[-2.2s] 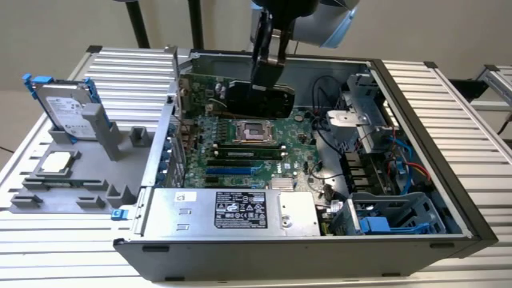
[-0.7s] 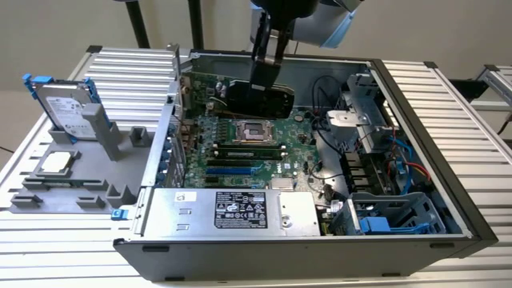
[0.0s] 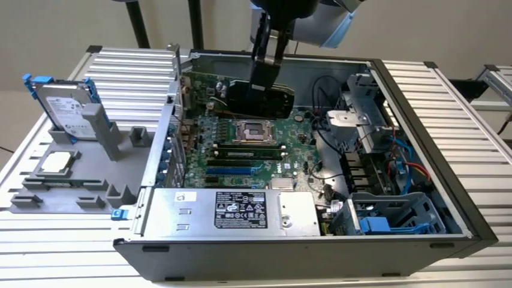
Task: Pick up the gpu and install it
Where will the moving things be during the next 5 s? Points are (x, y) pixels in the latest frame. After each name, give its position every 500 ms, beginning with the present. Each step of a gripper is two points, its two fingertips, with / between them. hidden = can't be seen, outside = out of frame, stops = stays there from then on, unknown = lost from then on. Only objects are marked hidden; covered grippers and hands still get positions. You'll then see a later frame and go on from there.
graphics card with black cooler: (233, 94) (236, 95) (238, 95) (240, 96) (241, 96) (242, 97) (242, 97) (243, 97) (244, 98) stops
gripper: (256, 93)/(256, 93) (258, 93)/(258, 93) (260, 94)/(260, 94) (261, 94)/(261, 94) (263, 95)/(263, 95) (263, 95)/(263, 95) (264, 95)/(264, 95) (264, 96)/(264, 96) stops

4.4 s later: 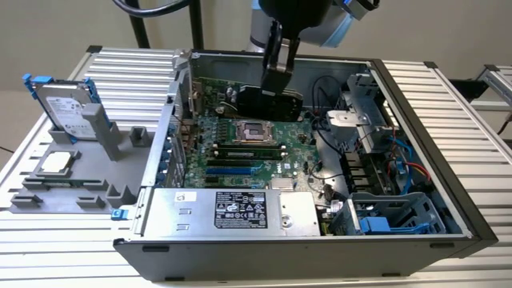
graphics card with black cooler: (244, 99) (245, 101) (246, 103) (246, 104) (246, 104) (246, 106) (246, 110) (245, 114) (244, 117) (243, 121) (242, 126)
gripper: (265, 97)/(265, 97) (265, 99)/(265, 99) (266, 101)/(266, 101) (266, 101)/(266, 101) (266, 101)/(266, 101) (266, 103)/(266, 103) (266, 107)/(266, 107) (265, 112)/(265, 112) (264, 116)/(264, 116) (263, 121)/(263, 121) (262, 125)/(262, 125)

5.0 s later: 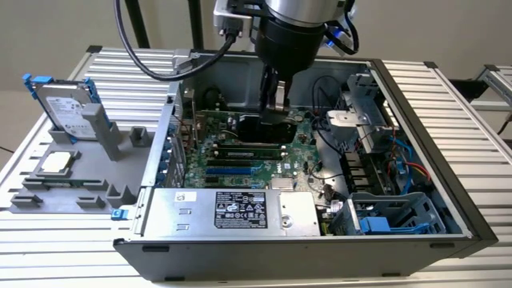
graphics card with black cooler: (242, 126) (240, 130) (238, 134) (236, 138) (234, 142) (232, 145) (229, 149) (227, 152) (225, 154) (222, 157) (221, 159)
gripper: (262, 125)/(262, 125) (261, 129)/(261, 129) (258, 133)/(258, 133) (256, 137)/(256, 137) (255, 141)/(255, 141) (251, 144)/(251, 144) (248, 148)/(248, 148) (246, 151)/(246, 151) (243, 154)/(243, 154) (241, 157)/(241, 157) (239, 159)/(239, 159)

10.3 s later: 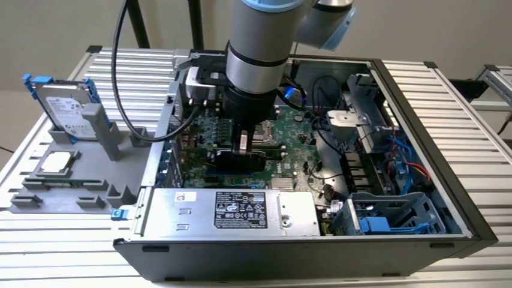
gripper: (236, 158)/(236, 158) (236, 158)/(236, 158) (236, 158)/(236, 158) (236, 159)/(236, 159) (236, 161)/(236, 161) (236, 161)/(236, 161) (235, 164)/(235, 164) (235, 164)/(235, 164) (237, 143)/(236, 180) (237, 140)/(236, 178) (237, 132)/(236, 170)

